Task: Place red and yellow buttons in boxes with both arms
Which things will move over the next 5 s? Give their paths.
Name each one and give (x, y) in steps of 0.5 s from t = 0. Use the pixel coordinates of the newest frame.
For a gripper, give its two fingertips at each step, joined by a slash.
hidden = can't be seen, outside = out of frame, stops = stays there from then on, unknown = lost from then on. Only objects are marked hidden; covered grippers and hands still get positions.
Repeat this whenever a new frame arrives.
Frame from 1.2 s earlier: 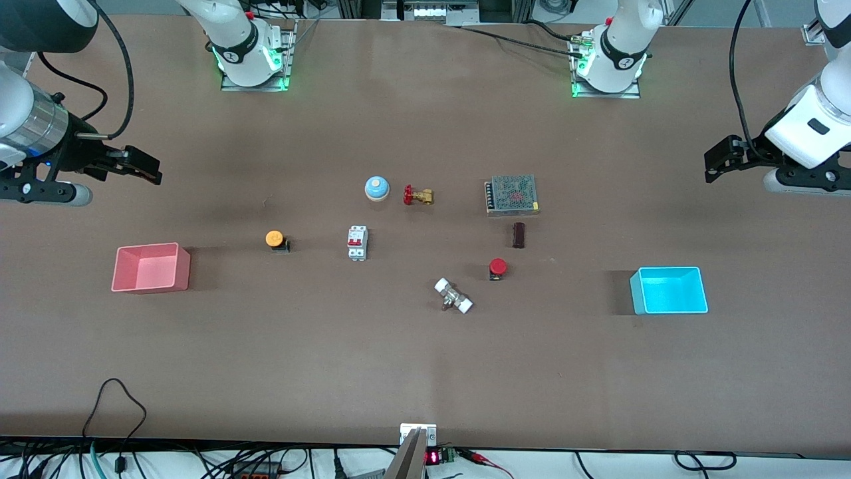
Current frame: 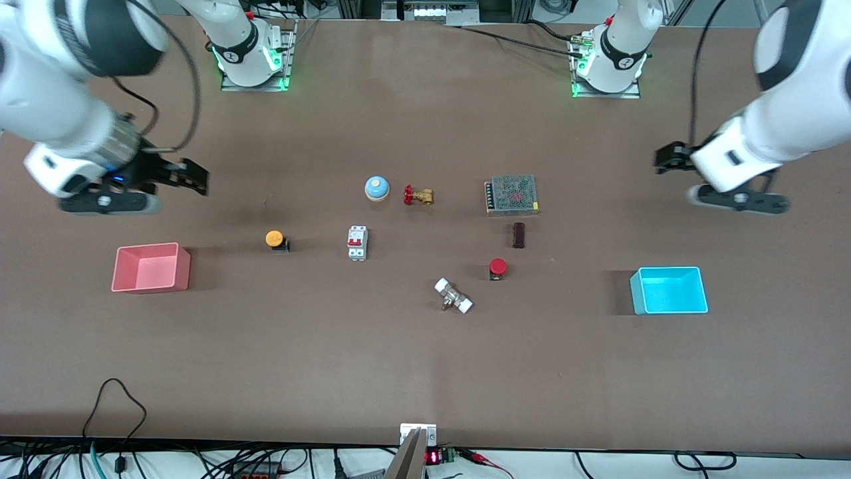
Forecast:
yellow button: (277, 241) (277, 241) (277, 241) (277, 241) (277, 241) (277, 241) (270, 242) (261, 244) (199, 232) (152, 240) (114, 254)
robot's left gripper: (662, 170)/(711, 177) (579, 211)/(624, 214) (513, 240)/(554, 243) (484, 267)/(522, 268) (474, 265)/(509, 267) (477, 270)/(510, 274) (485, 273)/(499, 275) (492, 273)/(506, 275) (520, 278)/(536, 278) (594, 292)/(612, 291) (647, 292)/(664, 291)
robot's right gripper: (155, 191)/(202, 191) (205, 207)/(246, 207) (241, 222)/(278, 220) (249, 233)/(285, 230) (256, 238)/(291, 236) (262, 241)/(296, 238) (272, 243)/(289, 242) (269, 247)/(284, 246) (195, 235)/(213, 234) (116, 229)/(134, 226) (117, 257)/(133, 253)

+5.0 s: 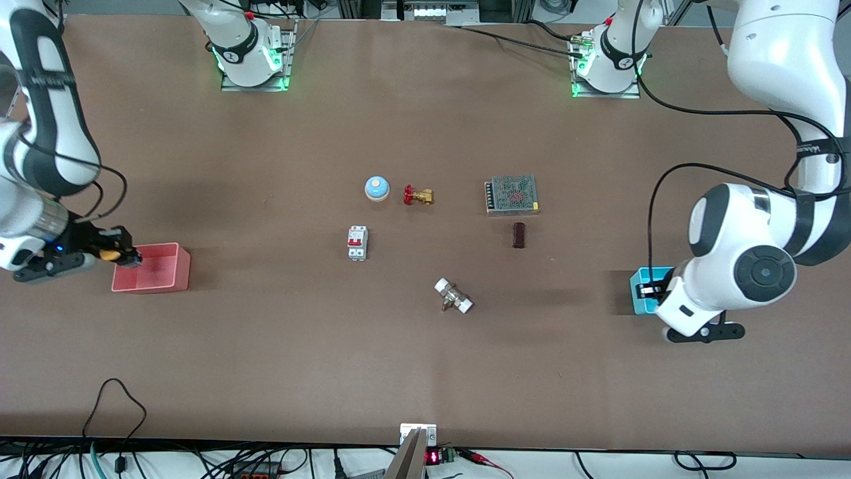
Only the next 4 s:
yellow button: (113, 254) (140, 270) (145, 274) (147, 275) stops
robot's left gripper: (648, 292)/(665, 290) (669, 293)/(685, 292) (651, 293)/(665, 293) (647, 293)/(676, 293) (668, 286)/(708, 285) (693, 260)/(744, 260) (703, 246)/(757, 247) (701, 231)/(755, 232) (694, 209)/(750, 211)
robot's right gripper: (118, 258)/(134, 254) (141, 272)/(156, 267) (145, 275)/(160, 271) (146, 276)/(161, 272) (147, 276)/(163, 271) (140, 278)/(167, 270) (122, 282)/(159, 271) (102, 254)/(146, 249) (106, 196)/(156, 193)

